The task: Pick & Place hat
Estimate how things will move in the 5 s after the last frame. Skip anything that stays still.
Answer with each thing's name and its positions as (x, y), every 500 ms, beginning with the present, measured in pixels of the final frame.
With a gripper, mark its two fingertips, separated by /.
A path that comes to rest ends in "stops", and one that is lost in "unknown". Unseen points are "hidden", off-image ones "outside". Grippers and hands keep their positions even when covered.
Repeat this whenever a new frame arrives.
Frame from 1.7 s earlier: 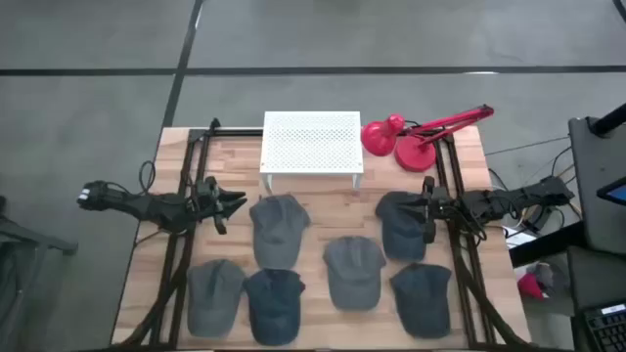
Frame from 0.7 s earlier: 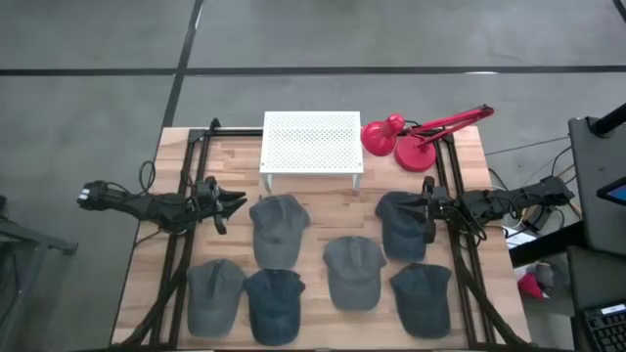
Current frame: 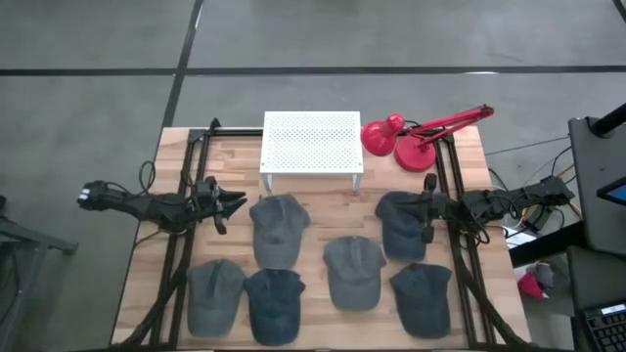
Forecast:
dark blue cap: (402, 225) (402, 225) (402, 225) (402, 225) (402, 225) (402, 225) (402, 225) (402, 225) (402, 224) (402, 224) (391, 209)
robot's right gripper: (396, 205)/(396, 202) (397, 205)/(397, 203) (400, 197)/(399, 196) (400, 198)/(400, 197) (423, 214)/(425, 213) (424, 218)/(427, 217) (417, 222)/(430, 217) (408, 221)/(425, 218) (400, 213)/(417, 213) (405, 214)/(409, 214) (408, 201)/(408, 201)

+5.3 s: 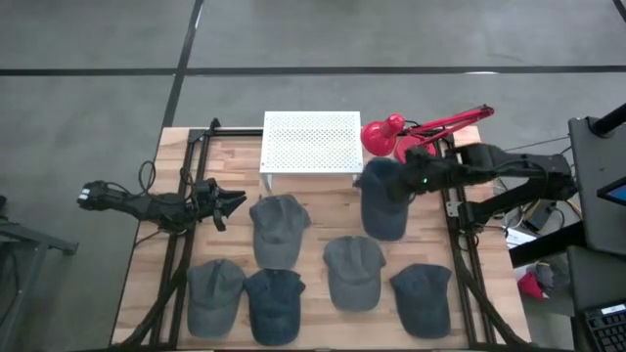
dark blue cap: (383, 198) (354, 151) (344, 137) (343, 139) (343, 138) (341, 137) (337, 136) stops
robot's right gripper: (392, 183)/(392, 183) (362, 131)/(362, 131) (351, 123)/(351, 123) (348, 126)/(348, 126) (346, 125)/(346, 125) (345, 125)/(348, 124) (344, 124)/(350, 123) (333, 116)/(336, 114) (313, 125)/(315, 123) (310, 129)/(312, 128) (317, 131)/(319, 129)

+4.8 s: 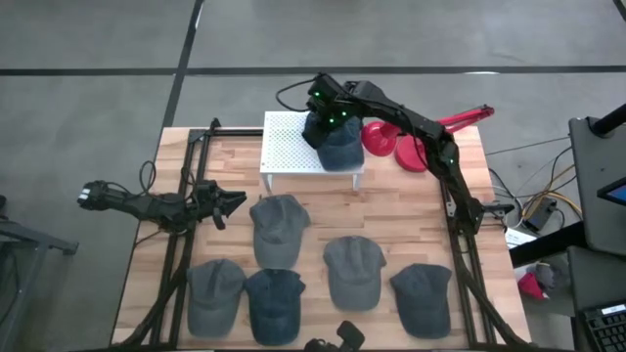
robot's right gripper: (314, 133)/(316, 131) (321, 129)/(323, 127) (324, 129)/(326, 128) (329, 131)/(331, 129) (334, 131)/(336, 130) (339, 133)/(341, 132) (364, 192)/(365, 191) (419, 255)/(421, 255) (421, 292)/(425, 291) (417, 302)/(430, 298) (415, 296)/(433, 293)

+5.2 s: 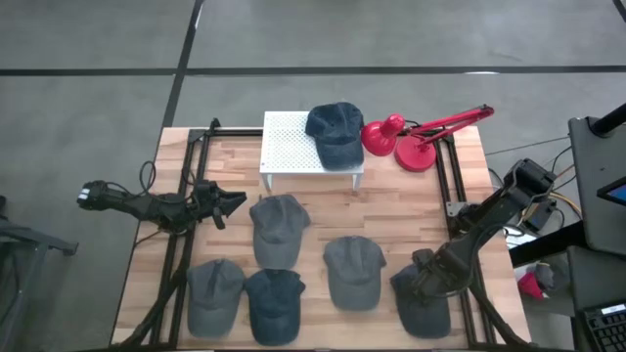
dark blue cap: (422, 299) (423, 298) (417, 299) (384, 243) (366, 158) (343, 122) (344, 122) (338, 124) (338, 125) (341, 129) (340, 132)
robot's right gripper: (413, 296)/(432, 293) (419, 293)/(427, 293) (421, 299)/(421, 299) (389, 241)/(389, 241) (375, 151)/(375, 151) (351, 115)/(352, 115) (351, 115)/(351, 115) (343, 118)/(344, 118) (343, 119)/(344, 119) stops

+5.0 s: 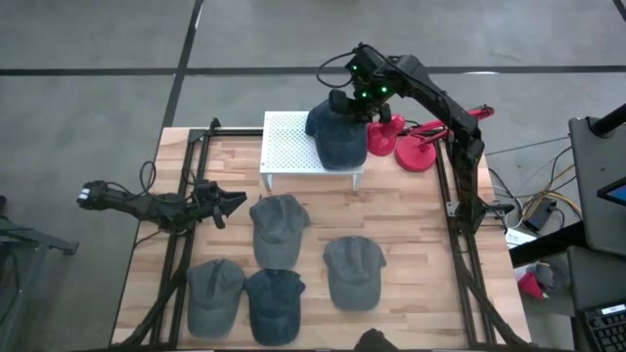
robot's left gripper: (245, 193)/(246, 197) (245, 193)/(246, 197) (245, 193)/(246, 197) (242, 189)/(242, 195) (260, 195)/(262, 202) (274, 235)/(277, 241) (276, 284)/(282, 289) (278, 307)/(285, 309) (278, 314)/(286, 316) (274, 313)/(282, 314) (270, 309)/(287, 311)
robot's right gripper: (340, 122)/(346, 123) (348, 118)/(352, 119) (339, 190)/(341, 187) (360, 216)/(362, 213) (388, 211)/(388, 210) (392, 211)/(392, 211) (390, 212)/(390, 211) (390, 216)/(389, 216) stops

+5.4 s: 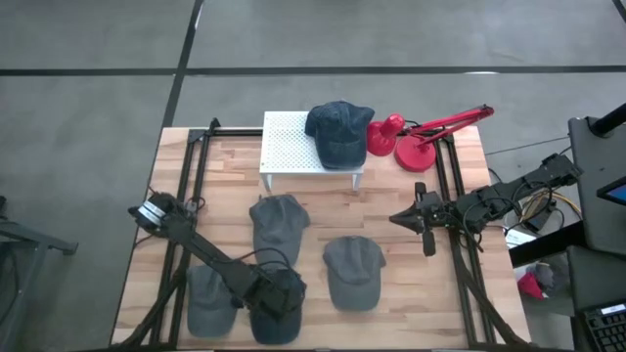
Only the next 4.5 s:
dark blue cap: (276, 306) (272, 305) (276, 311) (282, 291) (298, 253) (334, 182) (346, 127) (343, 111) (345, 119) (344, 122)
robot's left gripper: (272, 307)/(290, 308) (270, 307)/(280, 307) (282, 312)/(282, 312) (280, 307)/(280, 307) (300, 253)/(300, 253) (333, 176)/(333, 176) (340, 119)/(340, 119) (342, 108)/(342, 108) (344, 115)/(344, 115) (344, 120)/(344, 120)

